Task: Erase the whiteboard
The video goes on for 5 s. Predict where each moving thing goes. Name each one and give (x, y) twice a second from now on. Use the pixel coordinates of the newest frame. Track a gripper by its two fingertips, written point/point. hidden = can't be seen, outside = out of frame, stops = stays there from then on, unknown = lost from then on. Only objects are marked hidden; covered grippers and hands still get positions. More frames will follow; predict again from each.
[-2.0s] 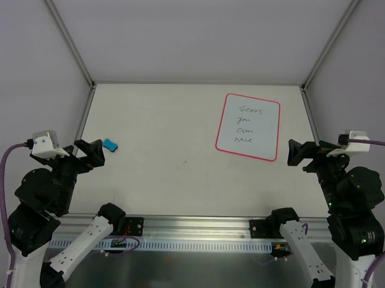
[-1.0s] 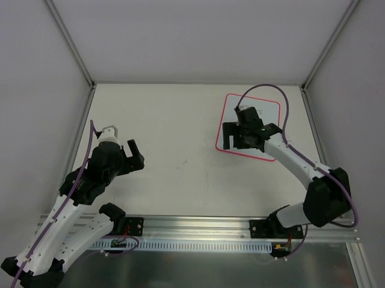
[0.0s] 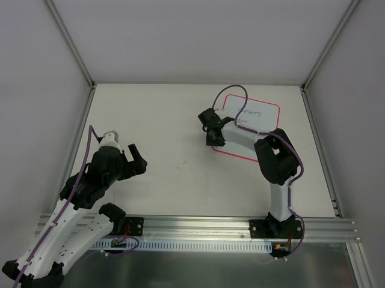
red-framed whiteboard: (248, 128) (219, 154) (206, 169) (206, 169) (206, 169) (206, 169) (206, 169) (206, 169) (206, 169) (193, 167) (192, 167)
blue eraser: hidden (110, 145) (110, 145) hidden (110, 145) (110, 145) (113, 145) (125, 142) (149, 148) (160, 154) (173, 142)
robot's left gripper: (124, 167)/(146, 162) (125, 167)/(147, 162) (123, 164)/(145, 158) (110, 158)/(129, 146) (105, 150)/(121, 137) (106, 151)/(117, 142) (109, 147)/(114, 143) (124, 143)/(129, 140) (147, 147)/(153, 147) (159, 154)/(164, 154) (171, 141)/(177, 142)
robot's right gripper: (212, 144)/(216, 145) (181, 180)/(186, 178) (175, 178)/(188, 172) (233, 167)/(247, 169) (236, 174)/(249, 176) (235, 177)/(248, 178) (234, 178)/(248, 180) (242, 178)/(255, 181) (234, 175)/(243, 176) (221, 176)/(225, 177) (219, 177)/(224, 177)

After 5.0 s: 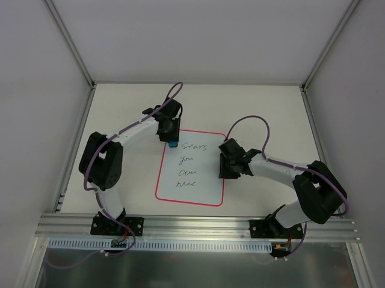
red-framed whiteboard: (192, 167) (192, 167) (192, 167) (187, 165) (188, 165) (184, 163) stops
blue eraser: (173, 142) (183, 146) (200, 149) (179, 143) (187, 145) (191, 145) (196, 145) (182, 140) (194, 145) (176, 151) (173, 157)
robot's left gripper: (171, 141)/(177, 142) (182, 147)/(187, 148) (198, 150)/(203, 151) (176, 144)/(181, 145) (183, 145)/(188, 147) (190, 146)/(195, 148) (199, 148)/(204, 150) (177, 141)/(182, 142) (194, 145)/(199, 148) (169, 154)/(174, 154) (175, 158)/(180, 159)
robot's right gripper: (219, 177)/(224, 177) (220, 177)/(223, 177) (220, 177)/(223, 177) (219, 177)/(223, 178) (215, 177)/(221, 178) (213, 176)/(214, 176) stops

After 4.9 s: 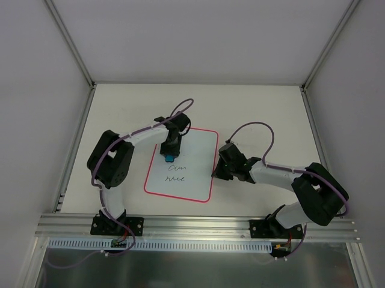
blue eraser: (170, 156) (188, 163) (171, 169) (183, 179) (175, 183) (162, 186) (160, 178) (176, 167) (147, 149) (127, 146) (127, 146)
robot's left gripper: (169, 157)/(174, 158) (185, 165)/(190, 166) (163, 169)/(168, 168) (182, 182)/(187, 183) (172, 186)/(178, 185) (159, 189)/(165, 188) (153, 179)/(159, 179) (177, 167)/(182, 168) (146, 147)/(151, 146) (123, 148)/(134, 144) (114, 134)/(134, 125)
robot's right gripper: (213, 175)/(213, 175) (214, 175)/(214, 175) (214, 175)/(214, 175) (216, 176)/(216, 176) (217, 178)/(217, 178) (218, 180)/(218, 180) (219, 180)/(219, 180) (222, 181)/(224, 182) (226, 180)/(245, 180) (235, 170)/(256, 170) (246, 150)/(270, 149)

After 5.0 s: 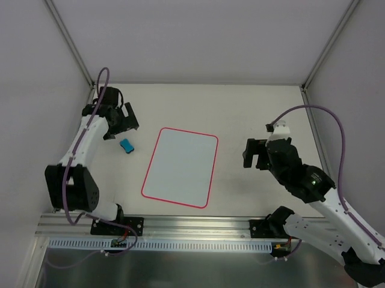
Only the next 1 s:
robot's left gripper: (115, 136)/(135, 128) (81, 124)/(108, 118) (63, 128)/(93, 120)
robot's right gripper: (245, 153)/(268, 152) (271, 123)/(300, 122) (290, 120)/(322, 119)

